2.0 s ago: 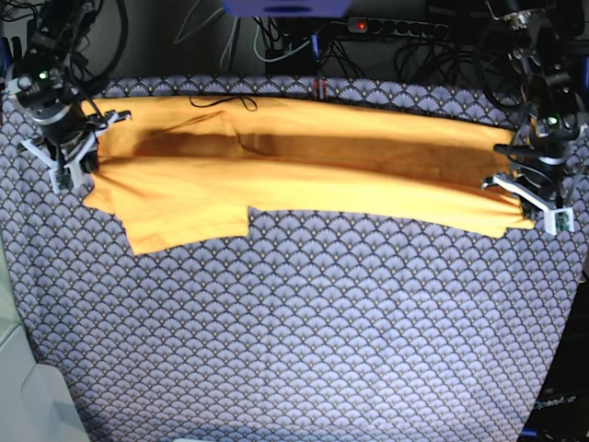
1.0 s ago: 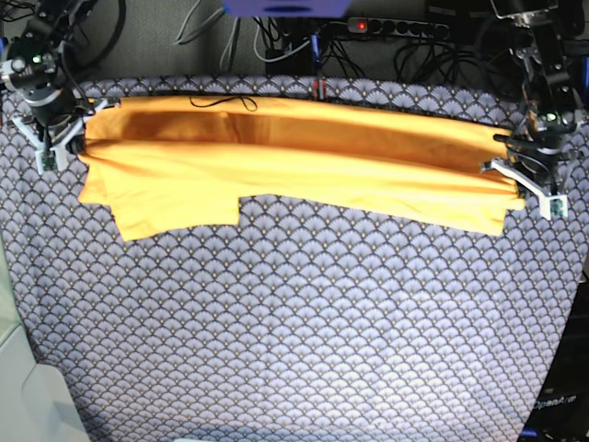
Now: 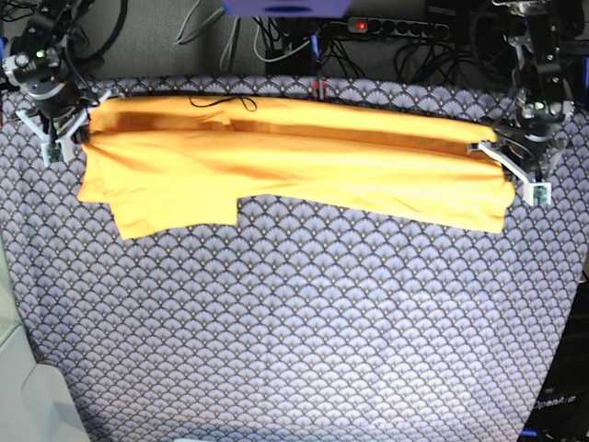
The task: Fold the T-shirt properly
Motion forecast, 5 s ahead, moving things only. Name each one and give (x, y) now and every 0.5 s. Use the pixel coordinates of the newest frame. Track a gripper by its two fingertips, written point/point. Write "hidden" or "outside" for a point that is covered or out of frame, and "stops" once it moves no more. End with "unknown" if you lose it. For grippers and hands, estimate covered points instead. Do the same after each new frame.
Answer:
robot's left gripper: (507, 179)/(505, 179) (510, 177)/(493, 177) (533, 177)/(516, 176) (516, 194)/(499, 194) (517, 193)/(500, 193) (517, 193)/(501, 193) (518, 194)/(501, 194) (517, 192)/(500, 192) (517, 191)/(500, 191) (513, 183)/(496, 182) (513, 183)/(496, 182)
robot's right gripper: (87, 139)/(84, 139) (87, 131)/(61, 135) (61, 167)/(35, 169) (92, 226)/(69, 229) (129, 234)/(106, 240) (136, 230)/(113, 236) (131, 229)/(130, 229) (106, 223)/(105, 224) (113, 179)/(111, 180) (128, 139)/(127, 140) (105, 131)/(103, 131)

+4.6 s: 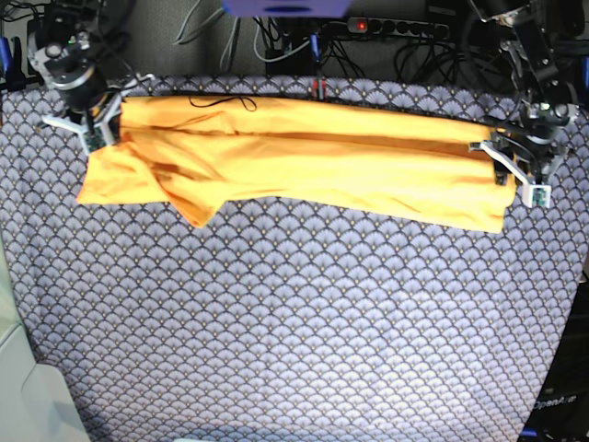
robot's left gripper: (513, 184)/(496, 183) (513, 183)/(496, 182) (513, 184)/(496, 183) (514, 184)/(497, 183) (521, 186)/(504, 185) (523, 187)/(506, 186) (523, 187)/(506, 185) (525, 187)/(508, 185) (554, 185)/(535, 185) (550, 186)/(529, 187) (534, 188)/(513, 188)
robot's right gripper: (119, 139)/(118, 140) (100, 135)/(98, 136) (97, 141)/(95, 142) (93, 134)/(92, 134) (95, 131)/(93, 131) (77, 127)/(76, 127) (82, 124)/(80, 125) (95, 118)/(66, 124) (88, 129)/(59, 135) (96, 147)/(66, 152) (106, 141)/(77, 147)

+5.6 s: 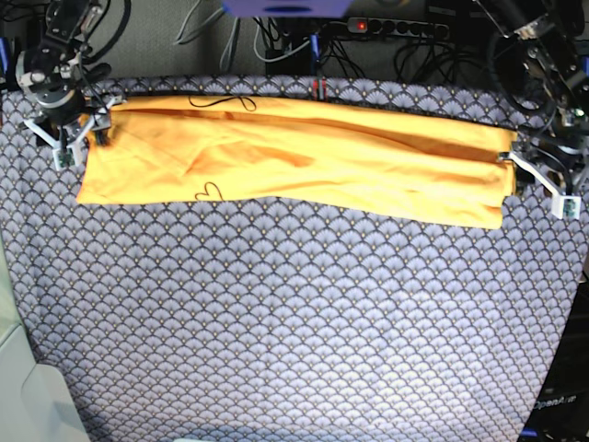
yellow T-shirt: (294, 157) (294, 157) (294, 157) (294, 157) (294, 157) (294, 157) (294, 157) (291, 155) (281, 156) (266, 155) (260, 157)
robot's left gripper: (540, 195)/(514, 193) (539, 191)/(509, 188) (529, 195)/(500, 193) (525, 198)/(496, 198) (512, 185)/(484, 185) (508, 188)/(482, 190) (495, 188)/(492, 188) (500, 196)/(497, 196) (458, 200)/(454, 199) (425, 202)/(420, 200) (405, 214)/(401, 211)

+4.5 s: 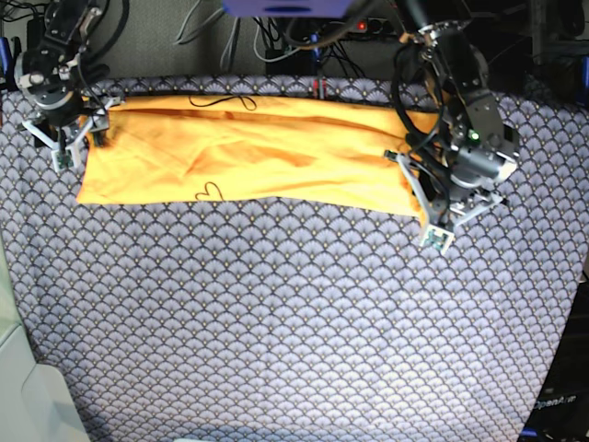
yellow T-shirt: (266, 155) (260, 157) (252, 159) (243, 160) (237, 159) (234, 158) (231, 157) stops
robot's left gripper: (425, 202)/(420, 200) (405, 214)/(401, 211) (356, 218)/(353, 214) (303, 218)/(300, 214) (264, 207)/(260, 203) (242, 189)/(239, 185) (243, 184)/(238, 178) (248, 194)/(230, 171) (381, 212)/(358, 197) (364, 186)/(343, 172) (367, 185)/(345, 171)
robot's right gripper: (102, 143)/(73, 150) (108, 144)/(80, 151) (108, 143)/(80, 150) (108, 143)/(80, 150) (108, 143)/(80, 150) (107, 143)/(78, 150) (107, 143)/(78, 150) (107, 142)/(78, 149) (89, 163)/(59, 171) (77, 161)/(48, 169) (86, 171)/(66, 170)

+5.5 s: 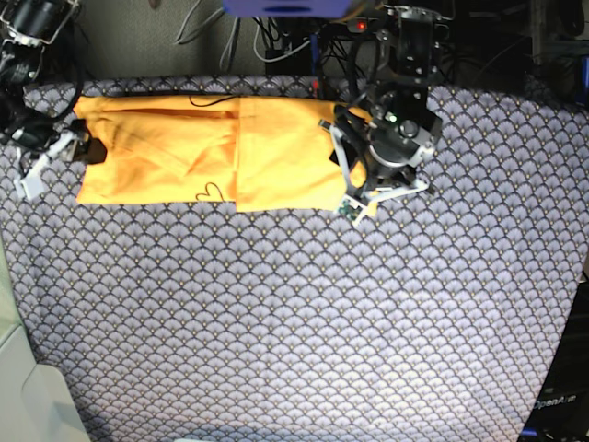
yellow T-shirt: (234, 153) (234, 153) (234, 153) (234, 153) (234, 153) (249, 157) (281, 158) (294, 160) (300, 161) (306, 159) (310, 159)
robot's left gripper: (367, 185)/(345, 171) (367, 185)/(345, 171) (369, 190)/(347, 176) (381, 193)/(358, 180) (466, 199)/(441, 193) (512, 173)/(489, 167) (515, 166)/(493, 159) (533, 155)/(511, 150) (571, 137)/(549, 134) (570, 135)/(548, 133) (562, 128)/(541, 126)
robot's right gripper: (102, 161)/(83, 159) (105, 154)/(86, 152) (125, 156)/(106, 156) (123, 155)/(108, 155) (120, 151)/(116, 151) (148, 180)/(143, 182) (229, 168)/(224, 172) (273, 165)/(268, 170) (310, 186)/(305, 191) (350, 171)/(345, 175) (359, 178)/(354, 181)

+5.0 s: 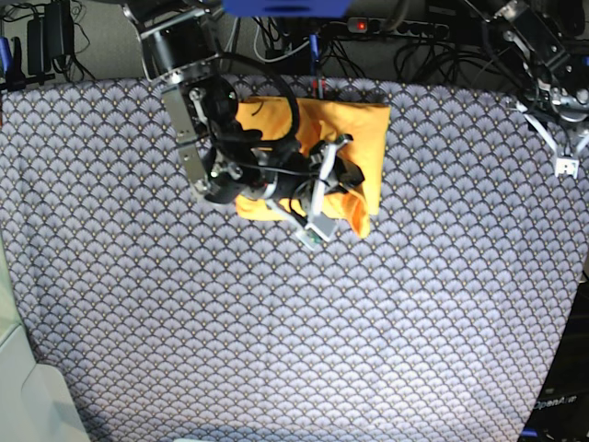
robot's left gripper: (562, 128)/(541, 126) (562, 129)/(541, 126) (563, 129)/(541, 126) (563, 129)/(542, 126) (562, 135)/(541, 133) (563, 133)/(541, 131) (564, 133)/(543, 130) (553, 139)/(532, 134) (492, 153)/(477, 139) (447, 132)/(447, 132) (393, 120)/(393, 120)
robot's right gripper: (359, 178)/(354, 181) (358, 177)/(353, 181) (366, 180)/(347, 193) (382, 191)/(362, 210) (295, 180)/(274, 192) (322, 150)/(301, 162) (370, 127)/(351, 143) (376, 110)/(358, 127) (360, 122)/(342, 145) (294, 178)/(284, 187) (237, 221)/(235, 222)

